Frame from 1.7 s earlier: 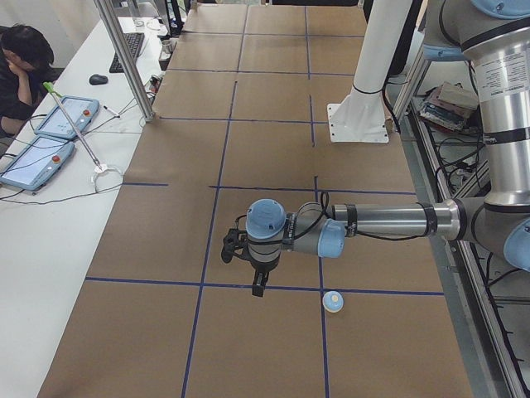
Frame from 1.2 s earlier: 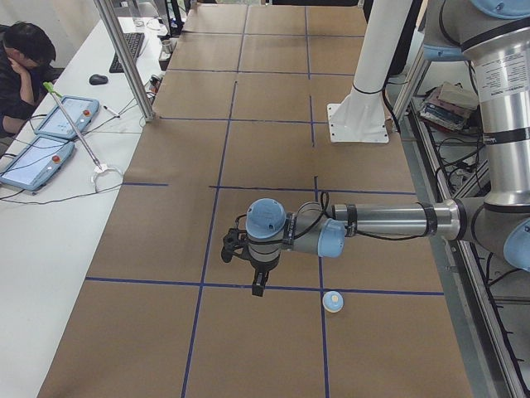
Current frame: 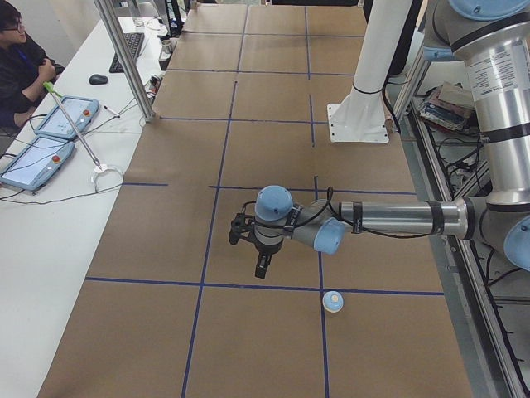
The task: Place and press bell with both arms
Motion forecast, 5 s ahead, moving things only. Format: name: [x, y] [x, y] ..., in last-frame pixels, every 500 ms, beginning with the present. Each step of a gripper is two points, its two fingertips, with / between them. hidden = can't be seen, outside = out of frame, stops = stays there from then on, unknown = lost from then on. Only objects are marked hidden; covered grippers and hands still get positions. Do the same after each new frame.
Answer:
small blue and white bell: [333, 301] [333, 301] [333, 301] [333, 301] [333, 301] [333, 302] [332, 304] [322, 294] [307, 278] [284, 225] [261, 171]
robot's left gripper: [261, 274]/[269, 248] [300, 285]/[305, 260] [322, 301]/[327, 276] [330, 311]/[335, 286] [332, 314]/[338, 289] [333, 315]/[339, 290] [332, 315]/[338, 292] [328, 309]/[333, 293] [302, 283]/[306, 266] [270, 234]/[273, 218] [245, 174]/[248, 161]

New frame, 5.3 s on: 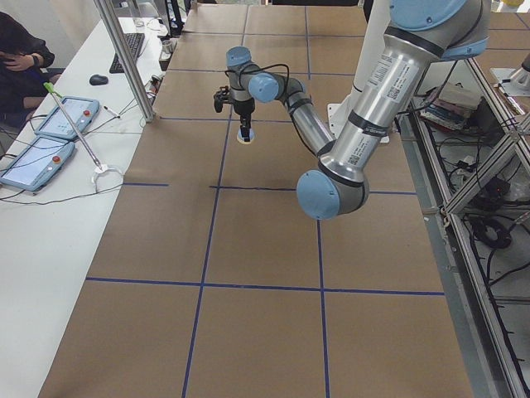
small blue and white bell: [245, 136] [242, 123] [239, 110] [241, 115] [240, 118] [238, 122] hidden hidden hidden [238, 122] [238, 122]
robot's left gripper: [247, 143]/[248, 133] [244, 118]/[243, 110] [243, 117]/[242, 109] [245, 120]/[244, 111] [241, 117]/[239, 106] [229, 131]/[231, 118] [213, 167]/[220, 149] [208, 217]/[219, 195] [218, 238]/[228, 215] stops
robot's right gripper: [270, 5]/outside [270, 5]/outside [270, 5]/outside [270, 5]/outside [270, 5]/outside [268, 6]/outside [261, 12]/[259, 5] [252, 31]/[253, 24] [249, 69]/[252, 61] [236, 102]/[242, 92] [233, 113]/[236, 106]

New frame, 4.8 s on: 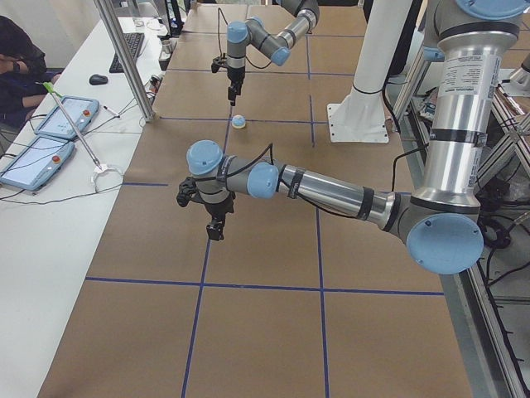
robot's left gripper: [221, 238]/[230, 213] [221, 237]/[230, 213] [221, 238]/[229, 213] [221, 237]/[230, 213] [221, 237]/[230, 213] [221, 238]/[230, 214] [227, 249]/[235, 224] [237, 274]/[246, 247] [251, 291]/[257, 262] [259, 296]/[264, 266] [262, 294]/[266, 264]
robot's right gripper: [231, 112]/[236, 102] [238, 115]/[238, 114] [239, 116]/[239, 116] [238, 116]/[238, 116] [238, 118]/[238, 118] [234, 113]/[234, 113] [226, 96]/[228, 93] [226, 63]/[228, 53] [235, 35]/[234, 26] [254, 15]/[252, 7] [271, 6]/outside

